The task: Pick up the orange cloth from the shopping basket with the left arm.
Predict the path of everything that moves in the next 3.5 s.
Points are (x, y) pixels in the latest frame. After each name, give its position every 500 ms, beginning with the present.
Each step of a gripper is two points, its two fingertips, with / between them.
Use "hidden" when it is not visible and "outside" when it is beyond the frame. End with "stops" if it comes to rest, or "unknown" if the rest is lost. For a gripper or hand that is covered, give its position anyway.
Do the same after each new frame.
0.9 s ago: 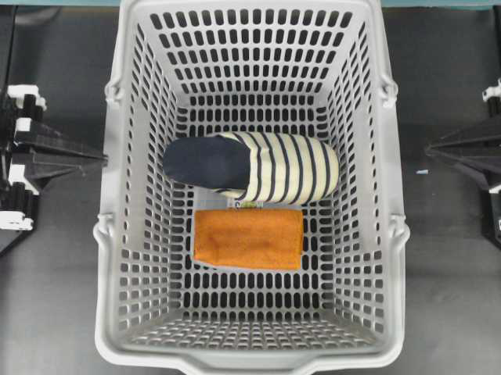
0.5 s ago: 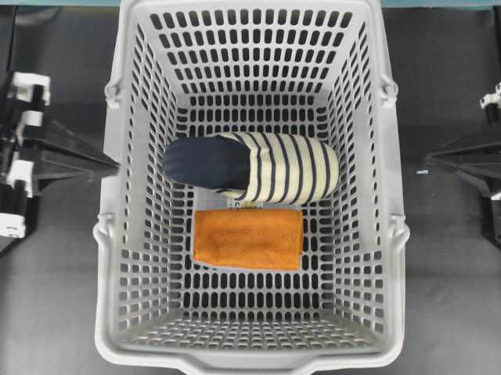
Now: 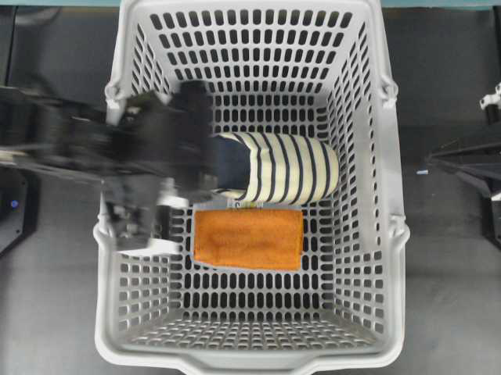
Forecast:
orange cloth: (248, 239) (248, 239) (249, 240) (249, 240) (250, 233) (236, 199) (198, 186) (157, 178)
left gripper: (177, 166)/(169, 224) (239, 186)/(235, 245) (241, 203)/(238, 245) (243, 219)/(242, 245) (244, 224)/(244, 238) (224, 186)/(223, 203) (180, 169)/(179, 191) (140, 162)/(139, 188)

